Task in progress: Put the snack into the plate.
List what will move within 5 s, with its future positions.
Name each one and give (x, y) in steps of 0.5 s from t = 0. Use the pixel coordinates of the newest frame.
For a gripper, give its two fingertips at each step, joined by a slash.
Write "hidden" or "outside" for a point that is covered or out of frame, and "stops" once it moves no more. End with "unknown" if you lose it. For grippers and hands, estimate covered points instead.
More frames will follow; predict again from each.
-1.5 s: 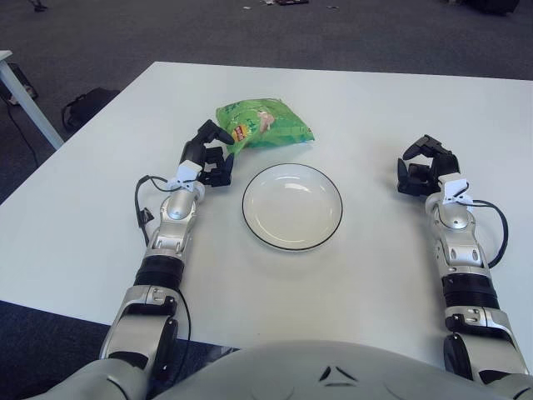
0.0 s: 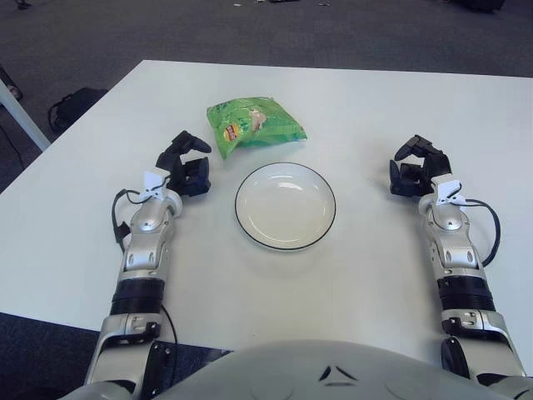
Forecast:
green bag of chips: (254, 124) (254, 124) (254, 124) (254, 124) (254, 124) (256, 124) (266, 123) (275, 121) (275, 121) (273, 123) (259, 129)
left gripper: (206, 157)/(211, 151) (206, 137)/(208, 128) (206, 117)/(206, 106) (218, 100)/(211, 83) (236, 102)/(226, 77) (254, 117)/(246, 86) (269, 127)/(264, 94) (283, 131)/(275, 97) (282, 135)/(275, 101) (277, 139)/(273, 106) (255, 147)/(257, 112)

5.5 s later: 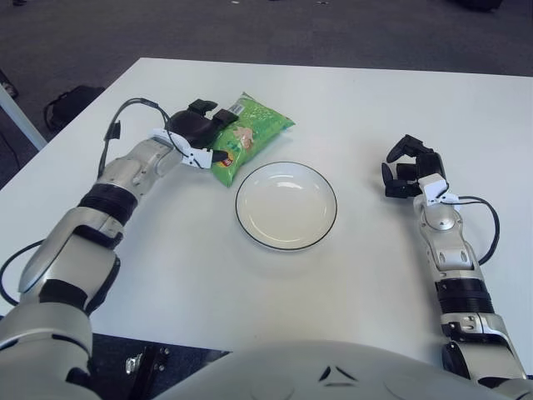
green bag of chips: (242, 136) (231, 147) (223, 151) (219, 153) stops
left gripper: (228, 155)/(238, 118) (209, 167)/(228, 129) (193, 172)/(217, 133) (185, 170)/(208, 129) (188, 152)/(204, 105) (214, 136)/(212, 82) (230, 131)/(215, 78) (238, 133)/(216, 87) (242, 143)/(214, 100) (242, 154)/(213, 108) (237, 161)/(208, 115)

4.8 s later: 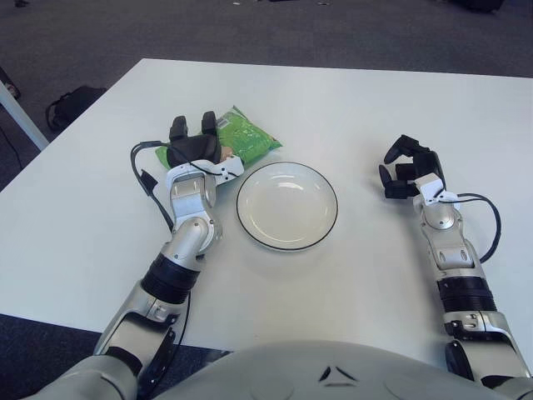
green bag of chips: (219, 153) (214, 148) (209, 142) (203, 135) (201, 131) (204, 130) (212, 133) (223, 132) (241, 130) (258, 135) (275, 150)
left gripper: (239, 160)/(211, 113) (234, 162)/(205, 117) (229, 162)/(199, 117) (222, 151)/(191, 114) (215, 145)/(190, 115) (208, 143)/(194, 114) (208, 147)/(202, 117) (218, 142)/(215, 111) (233, 142)/(233, 106) (245, 146)/(248, 107) (259, 157)/(265, 118)

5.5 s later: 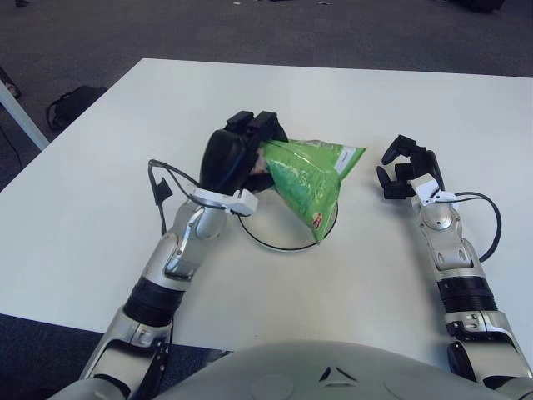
green bag of chips: (293, 177) (298, 201) (293, 201) (287, 199) (287, 199) (288, 199) (288, 199) stops
left gripper: (275, 178)/(286, 142) (282, 201)/(298, 171) (275, 207)/(293, 178) (267, 212)/(288, 178) (267, 217)/(295, 169) (267, 222)/(301, 161) (262, 217)/(295, 143) (239, 189)/(259, 117) (208, 161)/(220, 106) (179, 144)/(189, 117) (167, 138)/(174, 131)

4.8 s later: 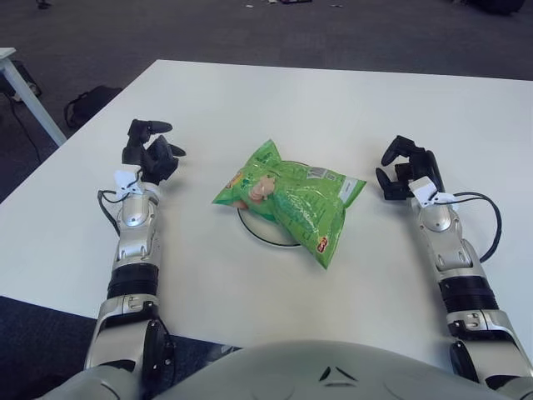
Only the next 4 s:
left gripper: (162, 136)/(172, 127) (174, 143)/(179, 137) (193, 152)/(198, 146) (212, 159)/(218, 152) (214, 160)/(219, 154) (216, 160)/(221, 156) (213, 158)/(217, 154) stops
right gripper: (377, 168)/(382, 165) (377, 168)/(382, 165) (377, 168)/(382, 165) (378, 167)/(384, 165) (382, 165)/(386, 163) (386, 162)/(389, 162) (392, 160)/(395, 160) (397, 158)/(401, 158) (398, 157)/(401, 158)

